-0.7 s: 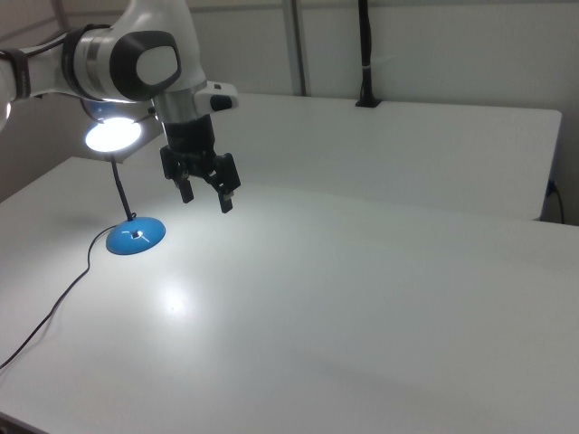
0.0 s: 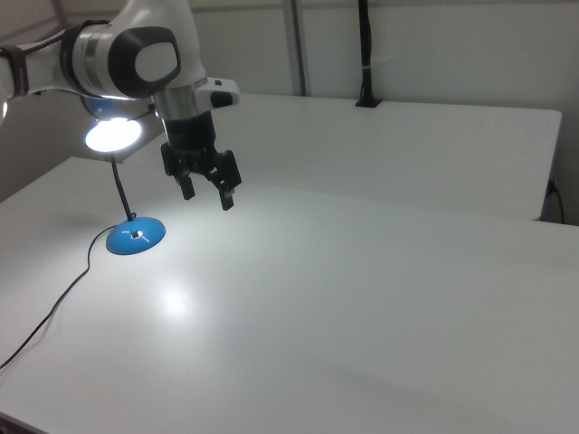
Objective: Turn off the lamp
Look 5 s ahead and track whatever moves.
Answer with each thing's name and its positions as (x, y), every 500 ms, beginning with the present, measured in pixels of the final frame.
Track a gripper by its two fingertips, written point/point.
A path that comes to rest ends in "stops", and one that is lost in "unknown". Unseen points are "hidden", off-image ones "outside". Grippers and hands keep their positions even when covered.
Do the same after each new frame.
gripper: (229, 207)/(193, 198) (229, 208)/(194, 199) (226, 214)/(207, 208) (211, 210)/(211, 210) (190, 209)/(190, 209) (148, 217)/(148, 217) (147, 222)/(147, 222) (145, 222)/(145, 221) (136, 222)/(136, 222) (134, 230)/(134, 230) (134, 232)/(134, 231)

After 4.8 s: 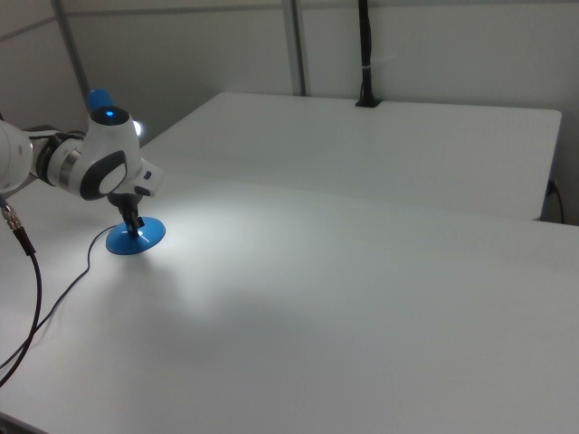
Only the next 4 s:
gripper: (133, 232)/(132, 231) (135, 232)/(134, 231) (135, 232)/(135, 232) (139, 234)/(139, 234) (148, 242)/(148, 242) (151, 240)/(151, 240) (163, 241)/(156, 233) (197, 242)/(173, 232) (228, 210)/(196, 201)

